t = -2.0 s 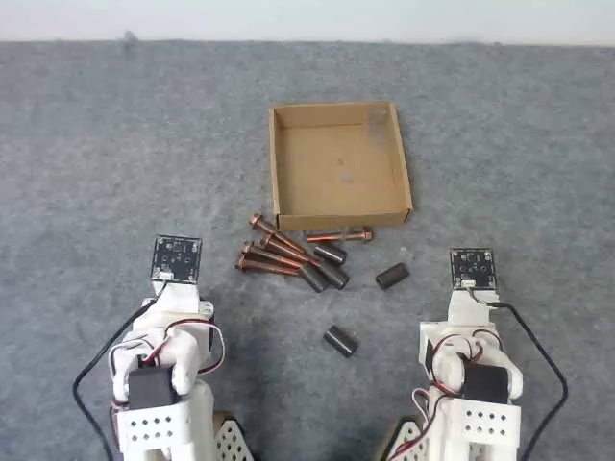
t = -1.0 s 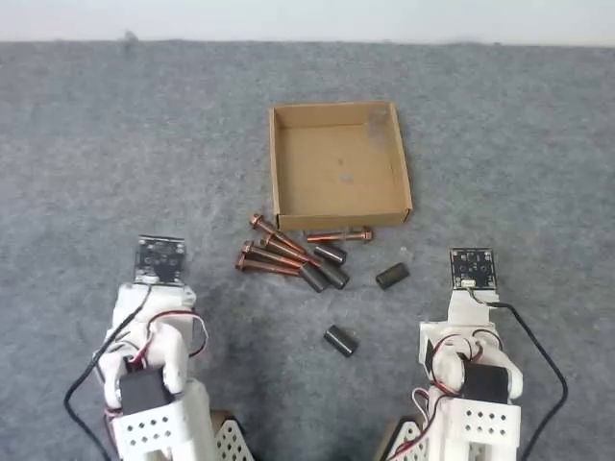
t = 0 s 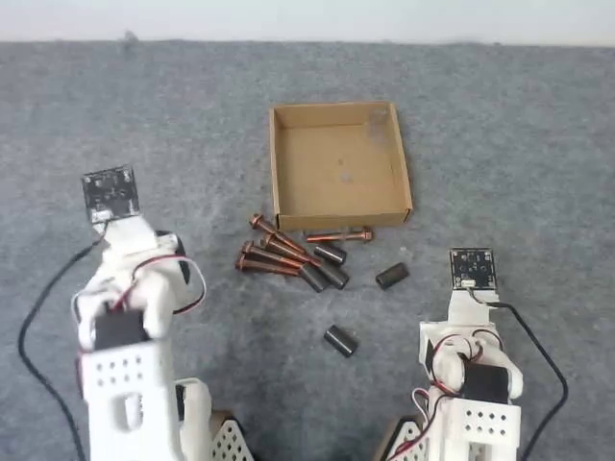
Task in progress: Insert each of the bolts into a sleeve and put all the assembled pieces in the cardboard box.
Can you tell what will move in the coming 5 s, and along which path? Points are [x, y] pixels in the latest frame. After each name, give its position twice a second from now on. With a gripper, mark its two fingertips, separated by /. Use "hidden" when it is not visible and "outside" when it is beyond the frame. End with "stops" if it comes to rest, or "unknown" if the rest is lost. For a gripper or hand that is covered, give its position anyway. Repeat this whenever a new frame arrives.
left gripper: [157, 237]/[165, 234] [169, 251]/[178, 248] [180, 263]/[187, 259] [180, 264]/[187, 260] [180, 264]/[187, 260] [180, 264]/[187, 260] [186, 263]/[195, 259] [201, 260]/[212, 257] [217, 239]/[242, 230] [238, 236]/[264, 224] [247, 236]/[270, 224]
right gripper: [450, 325]/[457, 325] [457, 284]/[465, 285] [456, 251]/[466, 252] [421, 253]/[439, 253] [397, 271]/[425, 275] [386, 270]/[410, 275] [394, 272]/[414, 278] [412, 273]/[430, 275] stops

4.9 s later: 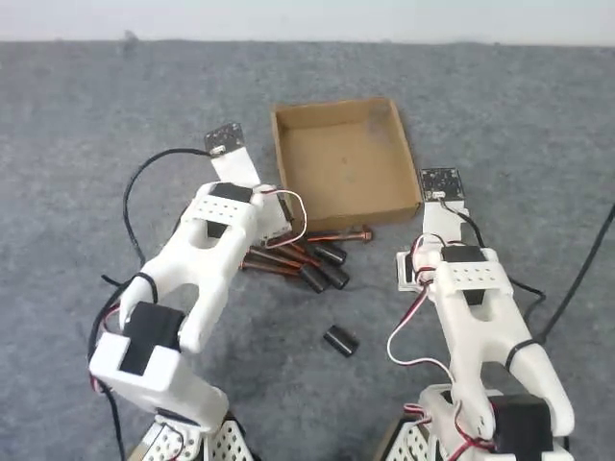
copper bolt: [277, 234] [273, 235] [270, 235] [265, 237] [239, 230] [231, 233] [232, 233] stops
copper bolt: [290, 252] [285, 255] [280, 258] [275, 265] [270, 264] stops
copper bolt: [271, 255] [268, 259] [264, 263] [261, 272] [259, 273] [258, 282] stops
copper bolt: [267, 267] [263, 270] [259, 274] [257, 283] [255, 284] [255, 297] stops
dark metal sleeve: hidden hidden hidden hidden hidden hidden hidden [368, 121] [352, 143] [353, 184] [355, 226]
dark metal sleeve: [313, 278] [310, 281] [307, 285] [306, 297] stops
left gripper: [246, 237]/[271, 225] [249, 232]/[268, 222] [253, 227]/[264, 220] [251, 227]/[261, 221] [225, 223]/[235, 215] [217, 226]/[228, 218] [219, 226]/[230, 218] stops
right gripper: [413, 273]/[431, 274] [413, 273]/[431, 274] [413, 273]/[431, 274] [413, 273]/[431, 274] [409, 272]/[428, 273] [406, 232]/[425, 232] [381, 162]/[400, 159] [358, 117]/[378, 113] [343, 140]/[363, 136] [344, 182]/[364, 177] [345, 224]/[365, 219]

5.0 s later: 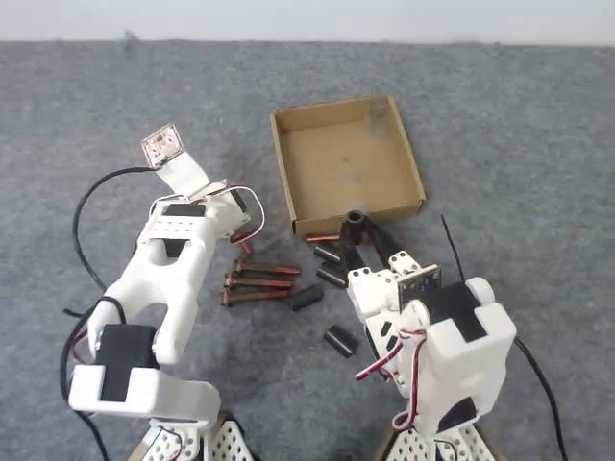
copper bolt: [235, 231] [264, 197] [292, 163] [314, 183] [309, 182] [308, 188] [308, 188] [326, 205] [323, 198] [320, 191] [322, 196]
dark metal sleeve: [355, 226] [344, 229] [334, 231] [332, 234] stops
left gripper: [222, 223]/[233, 215] [253, 189]/[265, 184] [284, 155]/[297, 154] [307, 178]/[321, 178] [301, 174]/[316, 174] [301, 180]/[315, 181] [301, 180]/[315, 181] [319, 197]/[333, 199] [315, 190]/[330, 192] [311, 183]/[326, 185] [313, 188]/[328, 190]
right gripper: [345, 224]/[365, 219] [335, 227]/[355, 221] [325, 230]/[344, 224] [323, 233]/[342, 227] stops

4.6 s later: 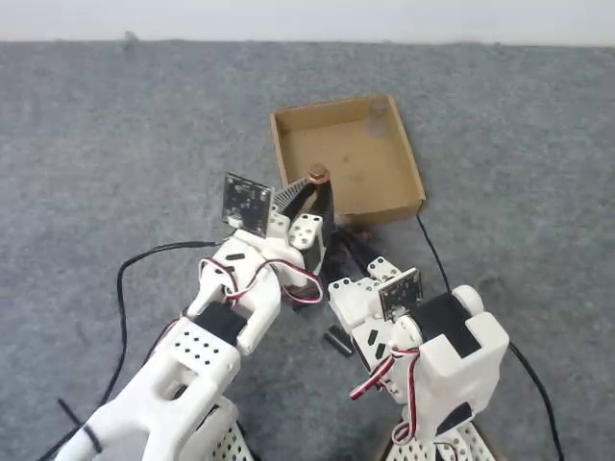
copper bolt: [319, 190] [322, 198] [326, 206] [329, 215] [333, 216] [343, 219] [349, 225] [350, 225] [350, 225] [355, 207] [353, 184]
dark metal sleeve: [330, 238] [331, 236] [332, 234] [334, 232] [337, 231] [343, 227] [349, 227] [349, 227] [349, 227] [354, 207] [353, 184]
left gripper: [310, 181]/[325, 183] [314, 189]/[328, 191] [318, 197]/[332, 199] [321, 206]/[335, 208] [320, 206]/[339, 211] [318, 206]/[346, 217] [314, 204]/[342, 217] [216, 219]/[245, 216] [212, 233]/[219, 234] stops
right gripper: [320, 236]/[339, 230] [321, 234]/[341, 228] [323, 233]/[342, 227] [325, 230]/[344, 226] [328, 229]/[347, 224] [334, 225]/[354, 220] [339, 224]/[360, 219] [340, 224]/[361, 219] [340, 224]/[361, 219] [344, 204]/[365, 198] [342, 178]/[363, 172]

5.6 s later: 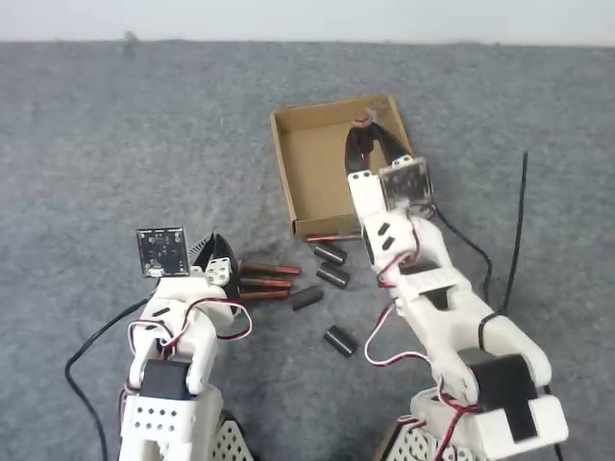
copper bolt: [363, 138] [360, 142] [357, 143] [354, 154] [352, 164] stops
dark metal sleeve: [363, 138] [360, 140] [356, 138] hidden [351, 163] stops
right gripper: [353, 131]/[374, 125] [350, 134]/[371, 128] [347, 137]/[367, 133] [344, 153]/[366, 148] [353, 154]/[377, 148] [370, 184]/[395, 178] [359, 257]/[383, 247] [333, 314]/[356, 299] [323, 341]/[344, 324] [331, 343]/[349, 329] [342, 323]/[357, 312]

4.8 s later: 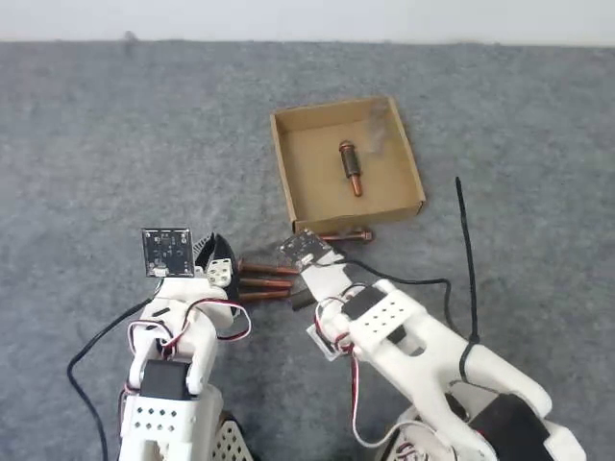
copper bolt: [268, 268] [268, 268] [268, 268] [268, 268] [268, 268] [268, 268] [268, 268] [268, 268] [268, 268] [271, 261] [275, 253]
left gripper: [212, 232]/[219, 233] [210, 229]/[217, 230] [211, 222]/[218, 223] [214, 209]/[222, 209] [230, 218]/[243, 211] [234, 244]/[249, 235] [237, 264]/[254, 252] [236, 256]/[256, 243] [238, 269]/[257, 256] [243, 263]/[258, 251] [250, 250]/[259, 240]
right gripper: [336, 337]/[351, 325] [350, 303]/[366, 293] [357, 282]/[375, 274] stops

